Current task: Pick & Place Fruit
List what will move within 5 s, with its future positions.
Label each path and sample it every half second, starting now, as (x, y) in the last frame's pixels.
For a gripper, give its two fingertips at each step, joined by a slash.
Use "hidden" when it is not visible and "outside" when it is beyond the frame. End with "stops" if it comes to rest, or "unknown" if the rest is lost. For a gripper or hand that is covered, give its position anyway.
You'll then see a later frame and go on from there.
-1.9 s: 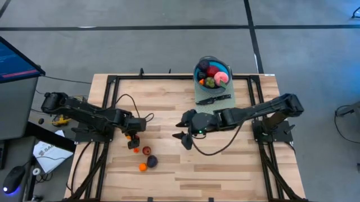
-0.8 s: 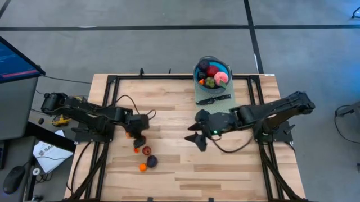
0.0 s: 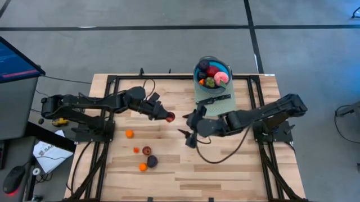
small red apple: (170, 117) (171, 109) (172, 106) (173, 108) (173, 110) (179, 117) hidden hidden hidden hidden hidden
robot's left gripper: (171, 118)/(173, 116) (173, 109)/(175, 107) (173, 107)/(175, 105) (174, 109)/(175, 108) (174, 111)/(176, 109) (174, 106)/(176, 106) (173, 114)/(170, 119) (173, 117)/(169, 122) (173, 114)/(171, 119) stops
robot's right gripper: (178, 130)/(183, 118) (168, 120)/(179, 110) (165, 111)/(176, 105) (166, 110)/(177, 104) (168, 110)/(174, 107) (171, 118)/(177, 115) (195, 115)/(201, 112) (215, 69)/(221, 68) (215, 69)/(222, 68) (214, 70)/(222, 69) (223, 67)/(231, 65)

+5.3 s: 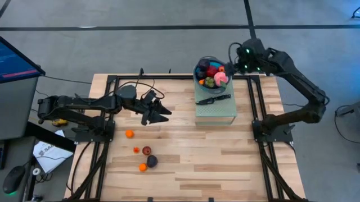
small orange: (129, 134) (129, 134) (129, 134) (129, 134) (129, 134) (154, 126) (178, 104) (200, 78) (200, 72) (200, 78) (200, 79)
robot's left gripper: (172, 114)/(169, 120) (151, 129)/(147, 138) (128, 132)/(135, 137) (127, 132)/(135, 137) (127, 133)/(134, 136) (151, 129)/(155, 132) (185, 95)/(188, 97) (200, 78)/(203, 81) (199, 71)/(204, 75) (200, 72)/(205, 76) (190, 77)/(193, 81)
robot's right gripper: (224, 68)/(232, 66) (205, 105)/(213, 99) (205, 123)/(214, 118) (209, 114)/(218, 108) (216, 112)/(225, 105) (229, 109)/(237, 103) (227, 112)/(235, 105) (223, 115)/(231, 109) stops

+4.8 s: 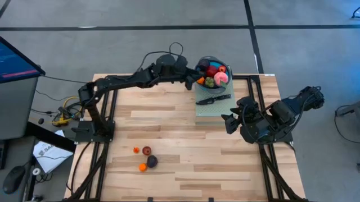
dark purple plum: (152, 161) (152, 161) (152, 161) (152, 161) (152, 161) (152, 161) (152, 163) (155, 167) (162, 174) (169, 172) (171, 166)
robot's left gripper: (199, 72)/(202, 77) (174, 86)/(176, 90) (149, 116)/(150, 119) (139, 127)/(141, 131) (138, 128)/(140, 133) (136, 131)/(138, 136) stops
robot's right gripper: (222, 115)/(230, 110) (215, 118)/(224, 112) (202, 125)/(207, 115) (191, 134)/(196, 124) (168, 143)/(170, 133) (152, 150)/(153, 142) (143, 153)/(145, 145) (145, 156)/(147, 145) (145, 155)/(146, 143) (145, 156)/(145, 145) (145, 154)/(146, 147)

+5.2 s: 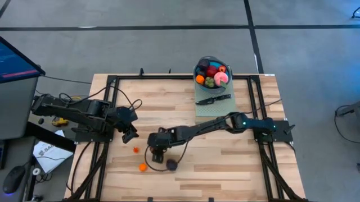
dark red round fruit: (154, 149) (180, 111) (199, 85) (210, 71) (210, 71) (209, 72) hidden (210, 74) stops
robot's right gripper: (151, 152)/(153, 145) (173, 127)/(176, 119) (203, 72)/(210, 68) (210, 68)/(217, 65) (210, 69)/(217, 66) (210, 69)/(217, 65) (193, 112)/(196, 106) (187, 166)/(187, 156) (179, 178)/(174, 162) (170, 172)/(166, 158) (174, 170)/(170, 158)

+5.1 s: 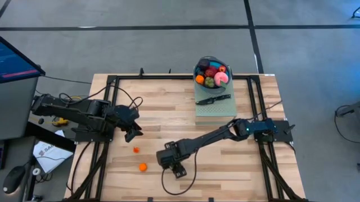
dark purple plum: hidden hidden hidden (181, 130) (177, 118) (175, 118) (175, 118) (175, 119) (176, 122) (175, 128) (174, 135)
robot's left gripper: (141, 130)/(143, 134) (142, 130)/(143, 134) (152, 127)/(152, 131) (156, 123)/(152, 130) (169, 115)/(165, 131) (177, 111)/(175, 130) (178, 110)/(177, 127) (178, 111)/(178, 125) (179, 114)/(178, 128) (178, 123)/(177, 135) (177, 130)/(174, 140)
robot's right gripper: (174, 169)/(171, 159) (174, 163)/(172, 153) (173, 152)/(173, 142) (176, 133)/(175, 128) (172, 119)/(168, 116) (172, 118)/(168, 115) (171, 117)/(168, 114) (170, 116)/(167, 115) (172, 126)/(169, 123) (186, 134)/(187, 128) (191, 148)/(187, 137)

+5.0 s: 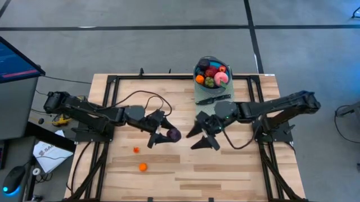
dark purple plum: (174, 135) (173, 136) (173, 136) (173, 136) (188, 143) (214, 97) (219, 65) (214, 65) stops
robot's left gripper: (177, 130)/(174, 140) (176, 131)/(174, 141) (176, 131)/(174, 140) (176, 131)/(174, 140) (176, 122)/(174, 134) (175, 117)/(172, 129) (175, 116)/(173, 127) (175, 112)/(174, 122) stops
robot's right gripper: (191, 148)/(187, 137) (181, 148)/(173, 132) (175, 146)/(167, 131) (175, 142)/(169, 132) (188, 148)/(187, 138) (213, 99)/(219, 90) (215, 64)/(222, 60) (210, 68)/(217, 64) (210, 69)/(218, 64) (210, 68)/(219, 63) (215, 69)/(224, 63)

